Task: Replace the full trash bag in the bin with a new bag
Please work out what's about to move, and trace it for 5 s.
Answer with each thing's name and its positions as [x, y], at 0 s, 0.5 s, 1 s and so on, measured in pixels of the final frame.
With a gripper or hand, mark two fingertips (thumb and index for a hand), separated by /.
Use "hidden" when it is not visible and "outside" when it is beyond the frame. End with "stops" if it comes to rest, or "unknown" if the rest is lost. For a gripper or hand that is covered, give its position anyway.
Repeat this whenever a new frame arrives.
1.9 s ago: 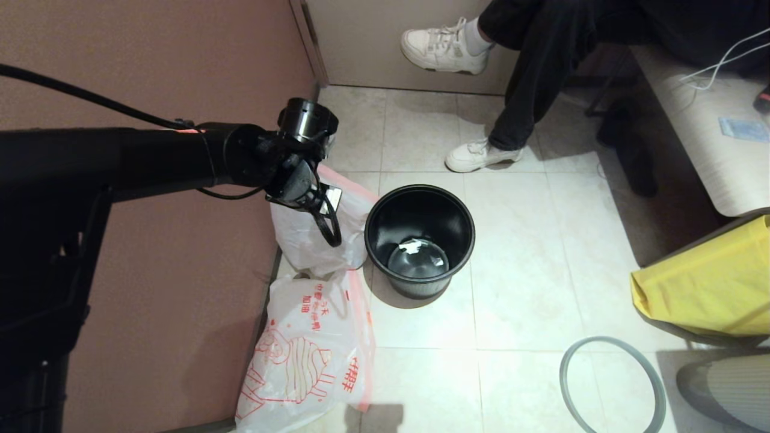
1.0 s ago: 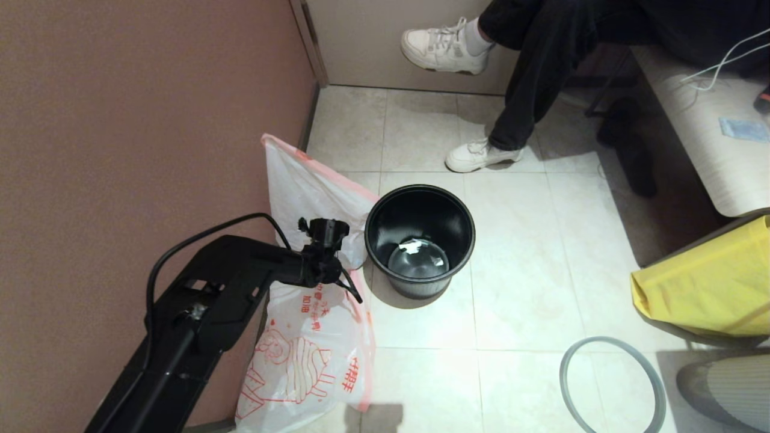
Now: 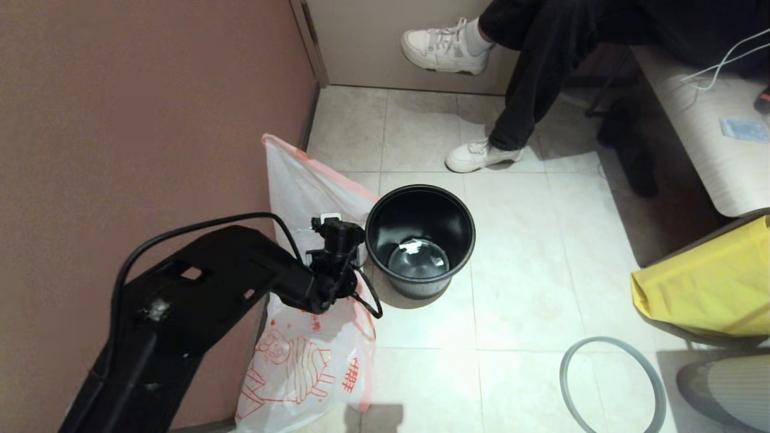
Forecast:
robot's left gripper: [330, 250]/[331, 250] [357, 235]/[358, 235] [329, 222]/[330, 222] [307, 199]/[307, 199] [316, 218]/[317, 218] [292, 249]/[293, 249] [247, 288]/[248, 288] [226, 329]/[226, 329] [246, 315]/[246, 316] [301, 345]/[302, 345] [340, 346]/[341, 346]

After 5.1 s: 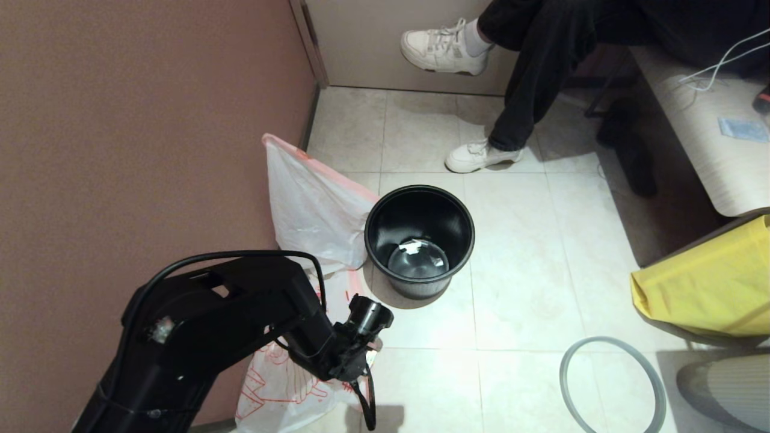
white plastic bag with red print: [309, 354] [309, 354] [309, 354] [309, 354] [307, 354] [306, 354] [305, 353] [301, 348] [288, 332] [274, 308] [261, 277]
robot's left gripper: [343, 344]/[348, 347] [334, 347]/[362, 357] [322, 354]/[358, 364] [331, 349]/[368, 355] [327, 354]/[348, 358] [335, 354]/[336, 354] [322, 348]/[322, 348] [298, 343]/[298, 343] [264, 309]/[265, 309] [265, 270]/[267, 270] [299, 206]/[301, 206]

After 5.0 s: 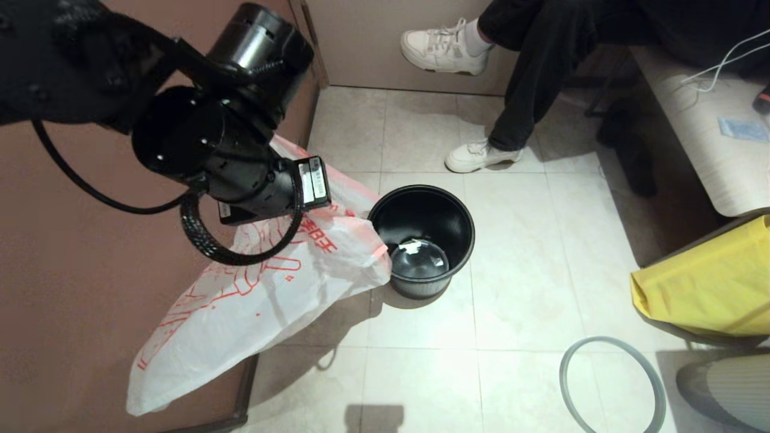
white plastic bag with red print: [261, 277] [307, 236] [397, 176] [425, 159] [418, 176] [412, 193] [414, 207] [422, 217] [437, 220] [450, 214] [451, 208]
robot's left gripper: [299, 206]/[301, 206] [356, 148]/[358, 148] [379, 87]/[380, 86] [358, 79]/[359, 77] [375, 123]/[375, 122] [424, 102]/[424, 101] [436, 124]/[436, 123] [451, 144]/[451, 143] [463, 141]/[463, 140] [460, 121]/[460, 119] [461, 115]/[461, 113]
robot's right gripper: outside outside outside outside outside outside outside outside outside outside [707, 280]/[708, 279]

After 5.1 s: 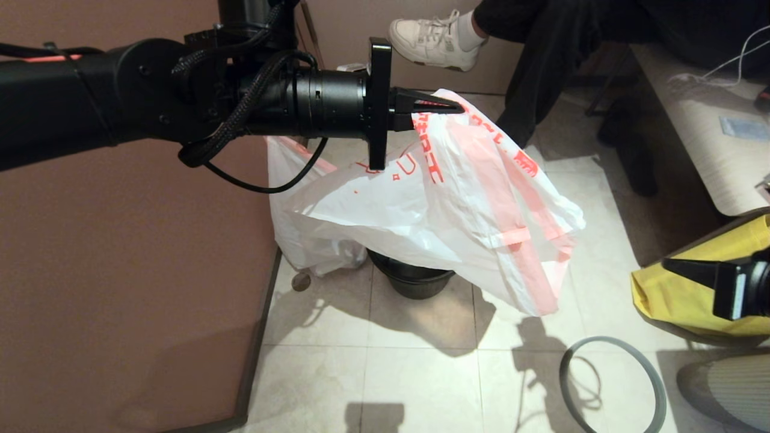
white plastic bag with red print: [451, 207] [445, 206] [438, 205] [439, 204] [439, 205] [441, 209] [453, 218] [457, 227] [462, 237] [467, 241] [472, 238]
small light blue card: [744, 127] [744, 127] [744, 127] [735, 128] [719, 112] [689, 16] hidden hidden hidden hidden hidden
human hand: outside outside [733, 102]/[739, 119] [716, 119]/[722, 133] [714, 101]/[723, 114] [680, 13]/[664, 26] outside outside outside outside outside
robot's left gripper: [461, 114]/[461, 112] [463, 112]/[464, 110] [466, 113]/[466, 111] [468, 111]/[468, 110] [466, 110]/[467, 109] [465, 113]/[465, 111] [440, 134]/[454, 77] [375, 152]/[401, 82] [341, 179]/[373, 123] [344, 236]/[345, 235] [343, 320]/[344, 320]
robot's right gripper: [662, 260]/[664, 259] [560, 234]/[588, 221] [539, 237]/[577, 215] [516, 219]/[559, 195] [529, 201]/[536, 197] [527, 202]/[528, 202] [524, 191]/[525, 191] [523, 185]/[524, 185] [551, 182]/[552, 182] [554, 176]/[555, 177] [547, 169]/[548, 169]

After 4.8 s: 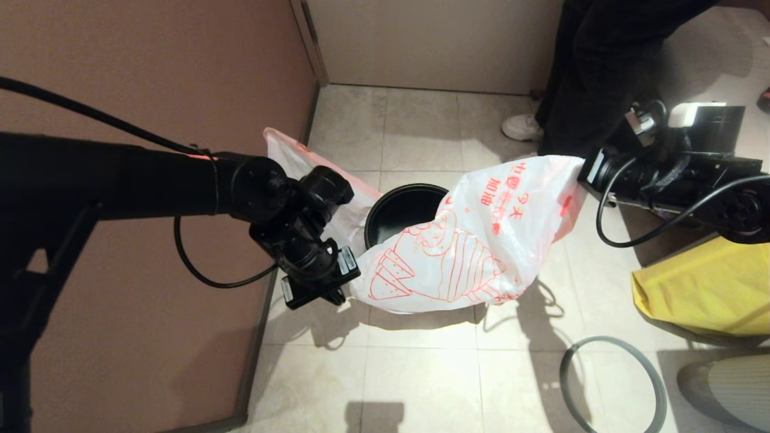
beige door: [439, 45] [439, 45] [442, 47] [445, 49] [448, 53] [450, 55] [452, 57] [454, 60] [458, 63] [461, 65] [463, 67]
robot's left gripper: [339, 299]/[339, 299] [361, 317]/[362, 317] [352, 311]/[353, 311] [377, 269]/[378, 269] [390, 234]/[390, 234] [401, 235]/[401, 235] [400, 254]/[400, 254] [394, 260]/[395, 260] [387, 236]/[388, 236] [336, 228]/[336, 228] [349, 230]/[350, 229]
robot's right gripper: [550, 170]/[551, 171] [546, 167]/[546, 167] [545, 165]/[546, 166] [546, 164]/[546, 164] [544, 165]/[545, 165] [541, 171]/[541, 172] [533, 171]/[534, 172] [528, 176]/[529, 177] [528, 180]/[529, 181] stops

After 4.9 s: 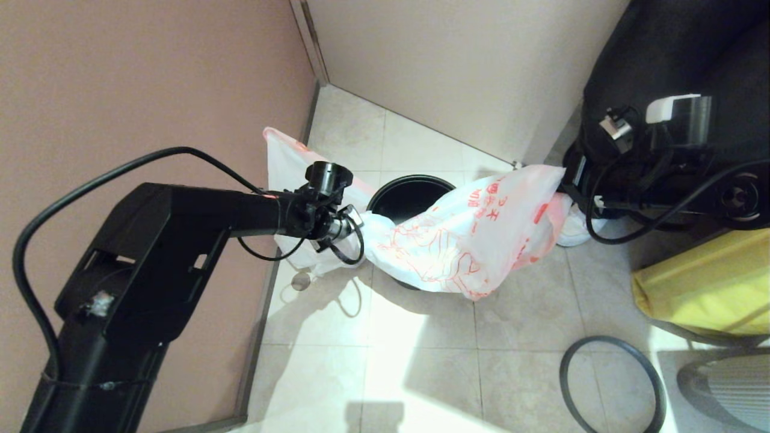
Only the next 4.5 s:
black trash bin: [419, 232] [419, 232] [419, 232] [419, 232] [416, 235] [407, 238] [401, 242] [396, 245] [405, 237] [421, 244]
beige door: [463, 66] [464, 70] [463, 73] [458, 78] [450, 81] [447, 82] [445, 82] [443, 83] stops
robot's left gripper: [344, 231]/[345, 230] [363, 232]/[364, 231] [364, 229]/[365, 228] [387, 235]/[388, 235] [390, 258]/[390, 258] [386, 267]/[386, 267] [388, 288]/[389, 288] [386, 289]/[386, 289] [373, 264]/[373, 263] [356, 224]/[356, 223]
robot's right gripper: [533, 183]/[533, 183] [531, 183]/[532, 184] [528, 187]/[529, 187] [523, 189]/[523, 190] [519, 185]/[519, 185] [517, 178]/[518, 179] [520, 172]/[521, 173] [517, 171]/[518, 172] [498, 181]/[499, 181] [490, 175]/[491, 176]

